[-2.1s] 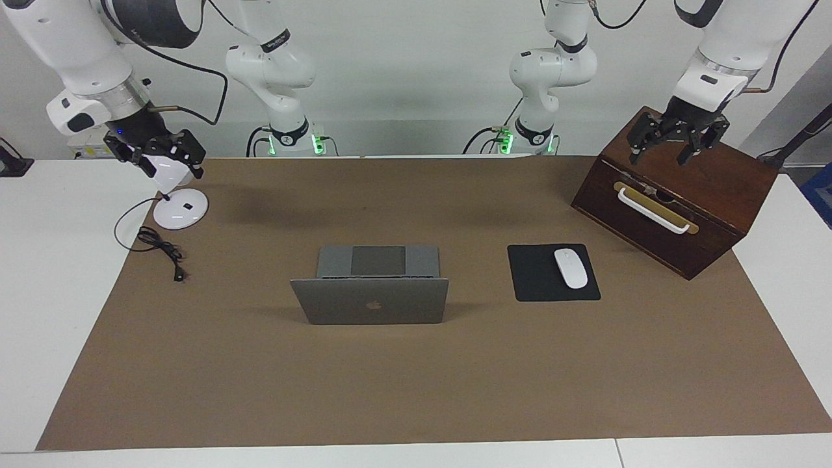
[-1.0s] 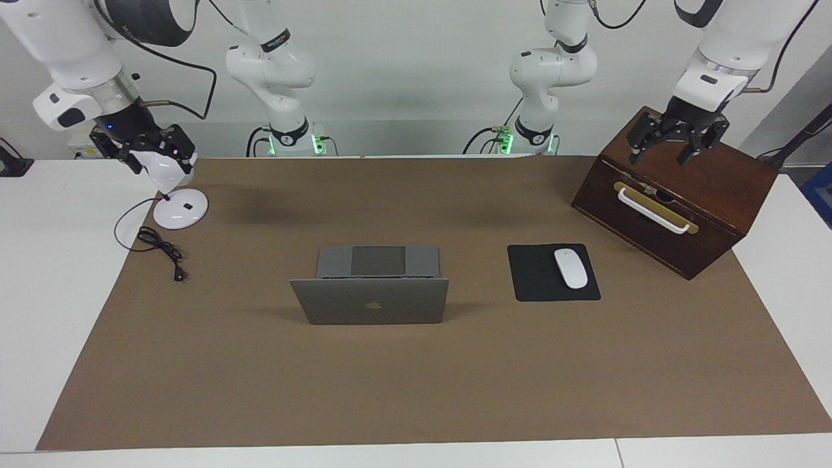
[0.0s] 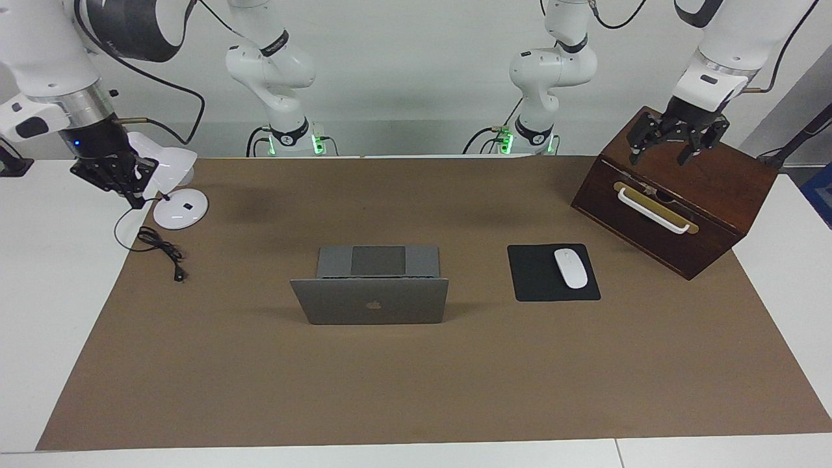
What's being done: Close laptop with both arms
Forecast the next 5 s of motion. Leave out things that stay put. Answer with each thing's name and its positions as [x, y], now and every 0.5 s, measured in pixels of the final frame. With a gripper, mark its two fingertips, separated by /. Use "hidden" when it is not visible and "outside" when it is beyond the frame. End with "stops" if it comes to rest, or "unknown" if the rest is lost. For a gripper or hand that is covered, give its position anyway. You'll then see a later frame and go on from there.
robot's left gripper: [636, 161]/[680, 161] [647, 166]/[667, 166] [661, 178]/[661, 178] [621, 192]/[621, 192] [574, 201]/[574, 201] [526, 214]/[526, 214] [481, 223]/[482, 223] [454, 246]/[454, 246] [440, 258]/[441, 258] [434, 265]/[434, 265] [434, 264]/[435, 264]
robot's right gripper: [139, 207]/[139, 207] [185, 245]/[185, 245] [274, 265]/[275, 265] [311, 285]/[311, 285] [312, 308]/[312, 308] [338, 318]/[338, 318] [363, 313]/[364, 313] [355, 316]/[356, 316] [345, 322]/[346, 322] [338, 315]/[339, 315] [336, 308]/[336, 308]

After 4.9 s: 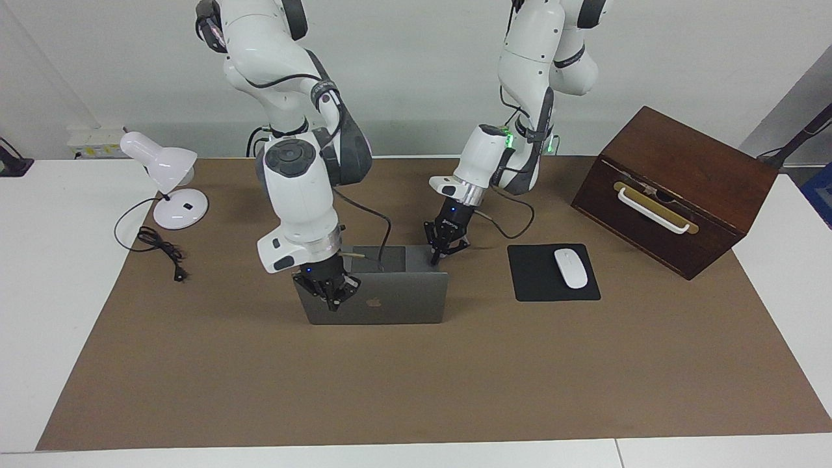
robot's right gripper: [334, 309]/[335, 309] [335, 306]/[335, 306] [336, 298]/[337, 298] [329, 283]/[329, 283] [338, 272]/[339, 272] [339, 265]/[339, 266] [341, 268]/[341, 268] [343, 276]/[343, 276] [343, 280]/[343, 280] stops

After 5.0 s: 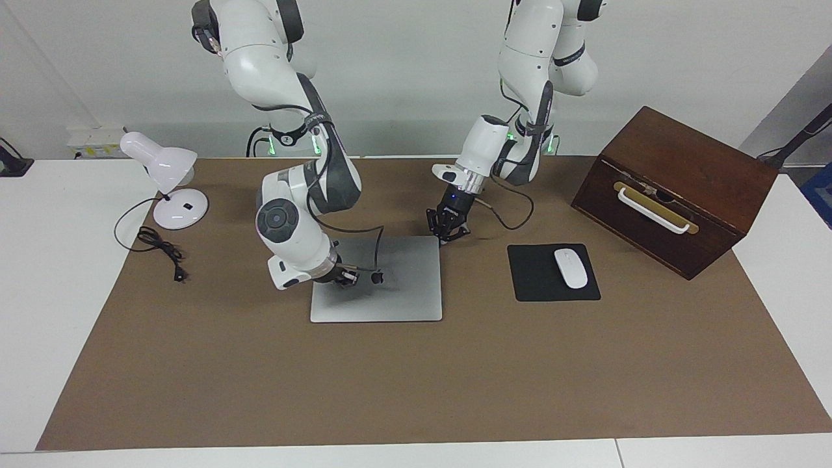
robot's left gripper: [434, 252]/[435, 252] [434, 252]/[435, 252] [435, 250]/[436, 250] [448, 244]/[448, 244] [465, 230]/[465, 230] [491, 212]/[492, 212] [528, 196]/[528, 196] [564, 186]/[589, 191] [611, 174]/[655, 177] [637, 162]/[684, 164] [639, 165]/[685, 167]
robot's right gripper: [343, 286]/[343, 286] [326, 287]/[327, 287] [276, 306]/[276, 306] [236, 310]/[255, 312] [218, 306]/[259, 310] [201, 302]/[248, 306] [193, 276]/[241, 279] [181, 242]/[232, 246] [182, 234]/[231, 238] [179, 229]/[229, 231] [181, 221]/[231, 224]

